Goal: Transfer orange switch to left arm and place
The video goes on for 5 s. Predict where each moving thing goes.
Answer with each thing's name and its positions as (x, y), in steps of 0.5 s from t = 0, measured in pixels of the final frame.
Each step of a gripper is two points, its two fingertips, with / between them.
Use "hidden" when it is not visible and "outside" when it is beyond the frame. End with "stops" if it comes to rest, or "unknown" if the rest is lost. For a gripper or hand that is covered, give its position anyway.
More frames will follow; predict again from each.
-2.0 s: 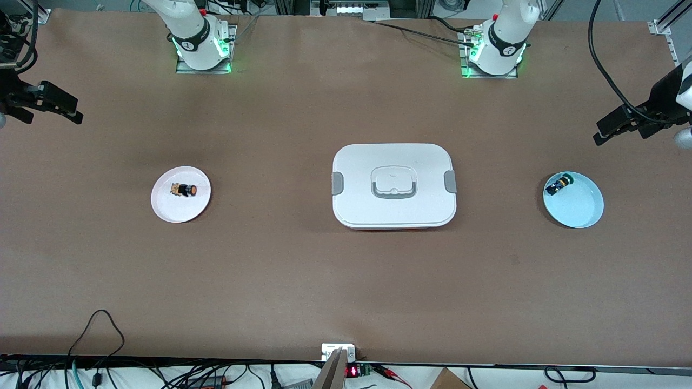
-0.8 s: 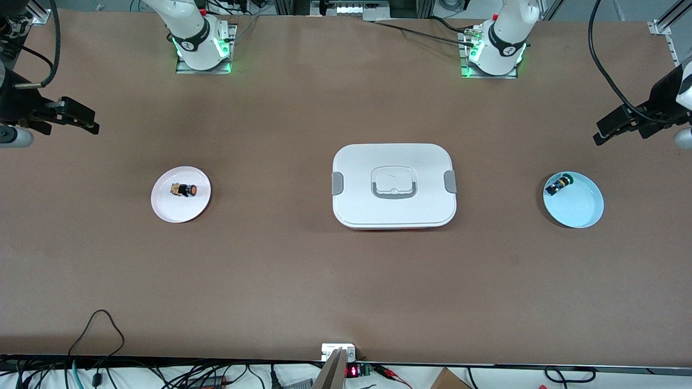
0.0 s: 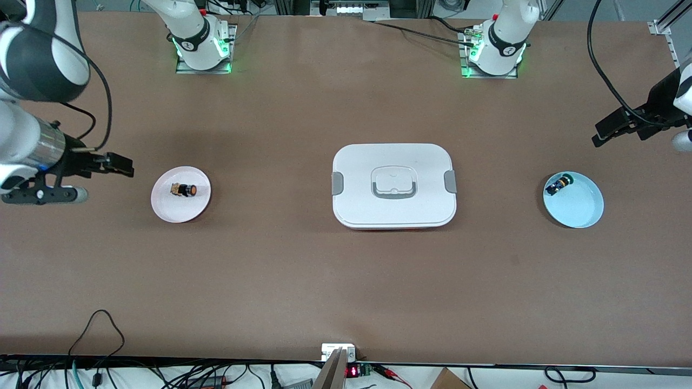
orange and black switch: (184, 190) (184, 190) (184, 190) (184, 190) (184, 190) (184, 190) (185, 188) (187, 186) (171, 184) (157, 179) (189, 167)
robot's right gripper: (90, 173)/(129, 172) (120, 195)/(154, 194) (145, 193)/(175, 192) (161, 195)/(189, 194) (165, 194)/(193, 193) (167, 191)/(194, 191) (171, 189)/(196, 189) (175, 187)/(195, 187) (158, 186)/(181, 184) (140, 189)/(166, 181) (180, 181)/(200, 159)

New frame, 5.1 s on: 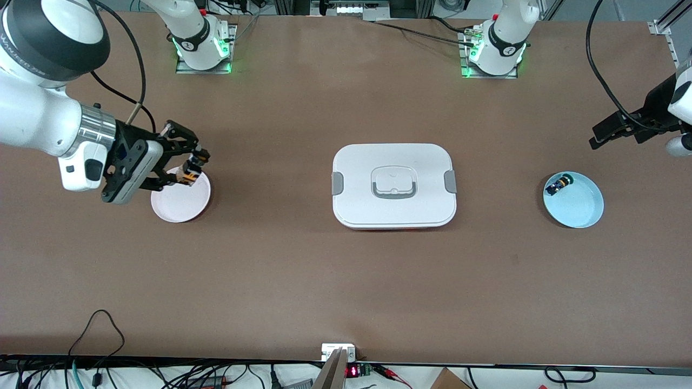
orange and black switch: (194, 165) (223, 155) (252, 145) (276, 139) (300, 139) (316, 144) (320, 142) (321, 142) stops
robot's left gripper: (593, 145)/(635, 140) (580, 144)/(619, 141) (523, 145)/(548, 147) (458, 153)/(462, 150) (391, 143)/(391, 138) (346, 141)/(348, 135) (338, 158)/(338, 149) (332, 158)/(333, 150) (323, 156)/(325, 150) stops
robot's right gripper: (187, 179)/(206, 156) (226, 171)/(235, 140) (261, 162)/(262, 127) (289, 157)/(286, 121) (312, 157)/(309, 121) (327, 160)/(324, 126) (331, 158)/(328, 123) stops

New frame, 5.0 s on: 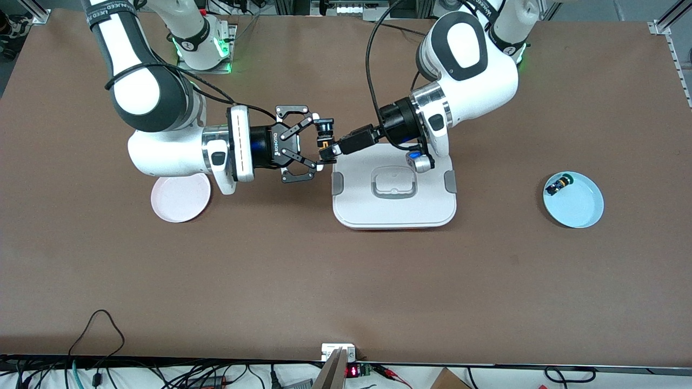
orange and black switch: (325, 139) (345, 151) (395, 167) (469, 167) (523, 171) (577, 176) (588, 189) (588, 195) stops
robot's left gripper: (321, 156)/(323, 154) (339, 166)/(340, 164) (382, 181)/(385, 179) (464, 177)/(472, 178) (536, 170)/(549, 169) (572, 179)/(585, 178) (583, 197)/(597, 198) (576, 201)/(589, 202) (575, 201)/(588, 203) (576, 200)/(593, 201) (593, 206)/(625, 207)
robot's right gripper: (336, 158)/(334, 122) (332, 164)/(329, 118) (323, 169)/(321, 123) (270, 170)/(265, 126) (216, 164)/(225, 134) (163, 162)/(194, 154) (73, 154)/(115, 157) (47, 146)/(92, 149) (46, 143)/(91, 143) (50, 133)/(93, 133) (45, 127)/(89, 128)

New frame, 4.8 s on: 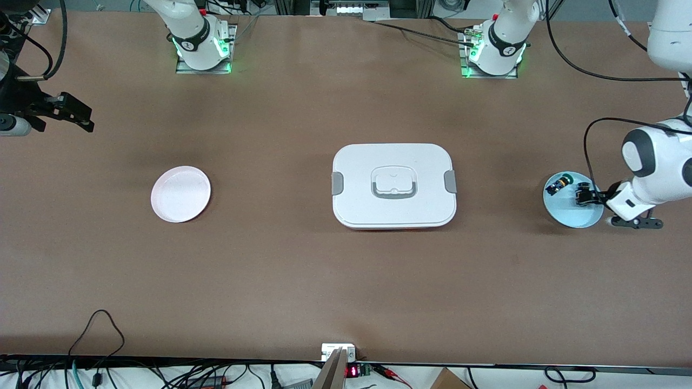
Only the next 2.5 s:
robot's left gripper: (582, 203)/(611, 205) (605, 192)/(642, 194) (601, 152)/(642, 152) (611, 137)/(656, 137) stops
robot's right gripper: (44, 127)/(89, 128) (45, 128)/(90, 128) (45, 124)/(91, 124) (35, 114)/(82, 114) stops

